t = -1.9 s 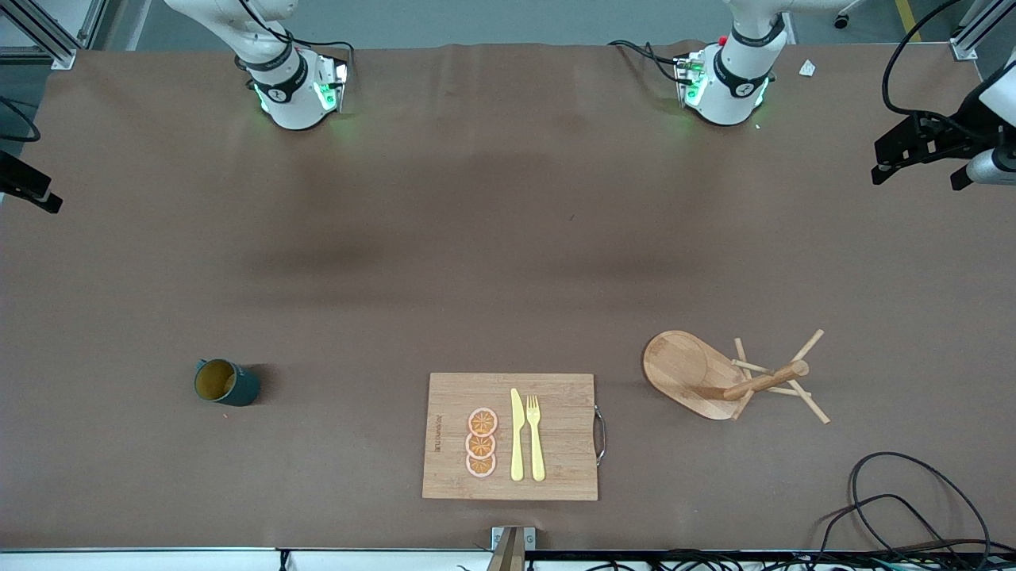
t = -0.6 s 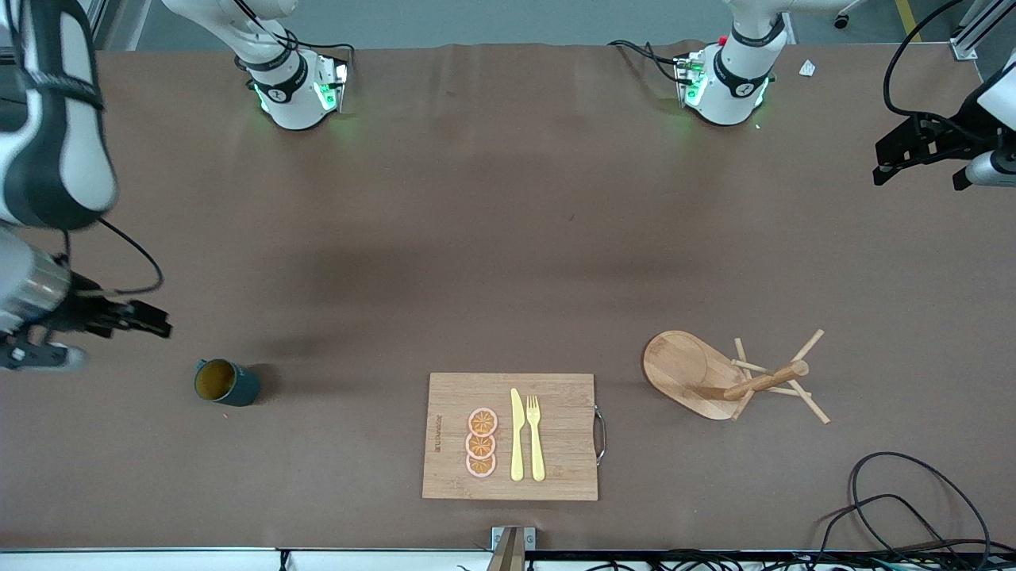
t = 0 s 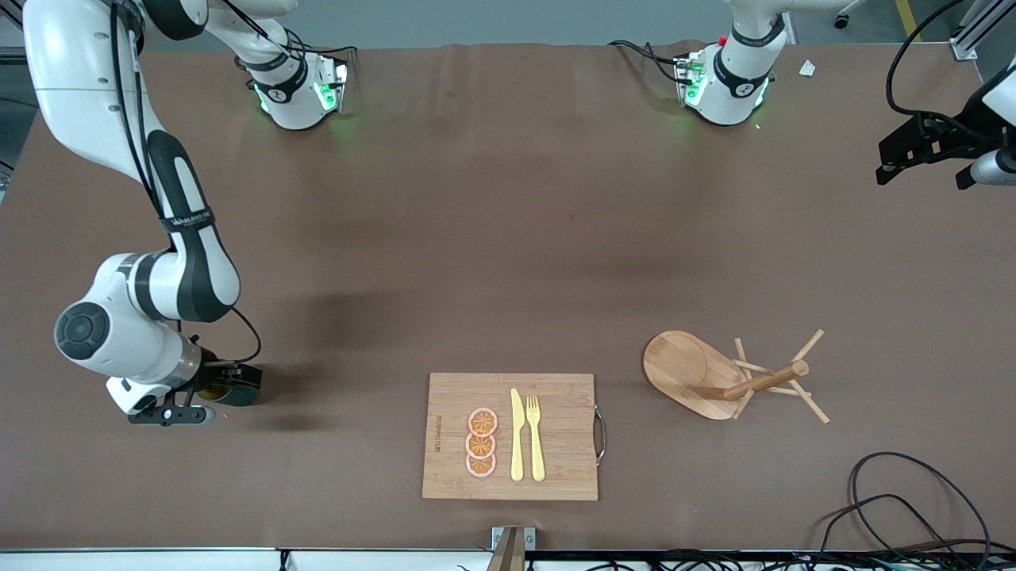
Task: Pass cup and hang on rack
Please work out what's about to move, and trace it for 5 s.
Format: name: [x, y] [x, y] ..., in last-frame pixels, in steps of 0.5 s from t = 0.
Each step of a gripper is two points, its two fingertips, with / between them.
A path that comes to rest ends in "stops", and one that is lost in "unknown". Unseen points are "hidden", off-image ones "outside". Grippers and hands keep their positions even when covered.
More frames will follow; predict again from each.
dark teal mug: [225, 382] [225, 382] [248, 386] [346, 374] [484, 316] [523, 298] [543, 288] stops
robot's left gripper: [879, 180]/[953, 185] [880, 180]/[954, 184] [881, 180]/[956, 184] [880, 180]/[954, 184] [878, 180]/[952, 184] [870, 184]/[942, 189] [857, 210]/[927, 216] [770, 221]/[838, 217] [634, 216]/[692, 202] [547, 207]/[590, 185] [527, 216]/[565, 194]
robot's right gripper: [209, 383]/[253, 383] [230, 381]/[249, 381] [249, 384]/[251, 384] [353, 370]/[355, 370] [498, 309]/[500, 309] [555, 281]/[557, 282] [541, 292]/[560, 295] [448, 351]/[496, 357] [298, 378]/[346, 390] [164, 354]/[212, 369] [75, 316]/[128, 325]

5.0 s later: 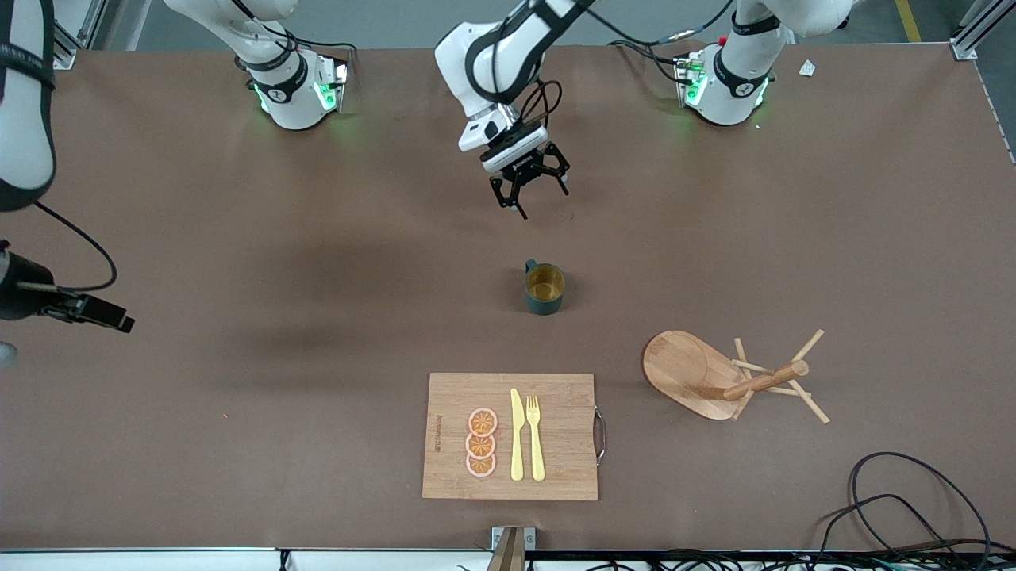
dark teal mug: [544, 287] [544, 287] [544, 287] [544, 287] [542, 291] [542, 297] [554, 308] [566, 320] [576, 336] [598, 346] [640, 340]
robot's left gripper: [528, 215]/[565, 193] [516, 236]/[553, 220] [518, 259]/[545, 247] [517, 270]/[539, 260] [524, 274]/[539, 266] [523, 279]/[532, 275] [508, 282]/[516, 277] [543, 308]/[550, 299] [563, 325]/[567, 315] [592, 342]/[592, 330] [640, 361]/[639, 348]
robot's right gripper: [76, 317]/[129, 326] [28, 255]/[88, 263] [20, 219]/[86, 224] [3, 203]/[74, 207] stops

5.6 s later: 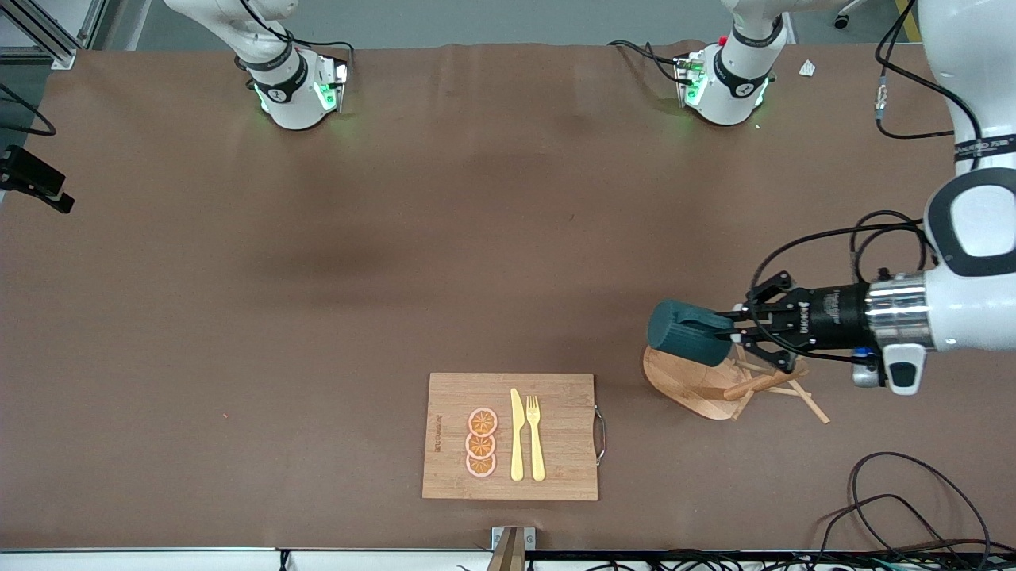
dark teal mug: [691, 333] [707, 342] [718, 348] [723, 351] [725, 353] [734, 358] stops
robot's left gripper: [711, 333]/[712, 320] [737, 345]/[738, 332] [738, 349]/[738, 337] [747, 355]/[747, 342] [747, 355]/[748, 342] [762, 362]/[762, 350] [766, 372]/[765, 359] [767, 384]/[764, 356] [776, 394]/[770, 336] [731, 344]/[744, 291] [745, 321]/[777, 279]

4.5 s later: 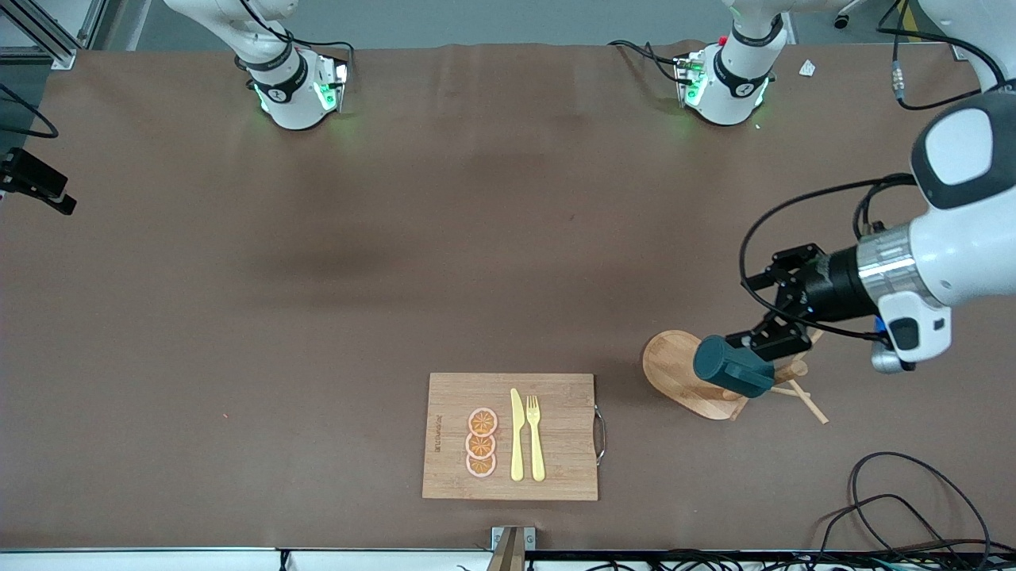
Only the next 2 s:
robot's left gripper: [731, 343]/[744, 291] [745, 321]/[777, 279] [821, 261]/[876, 239] [869, 216]/[939, 207] [858, 190]/[928, 185]

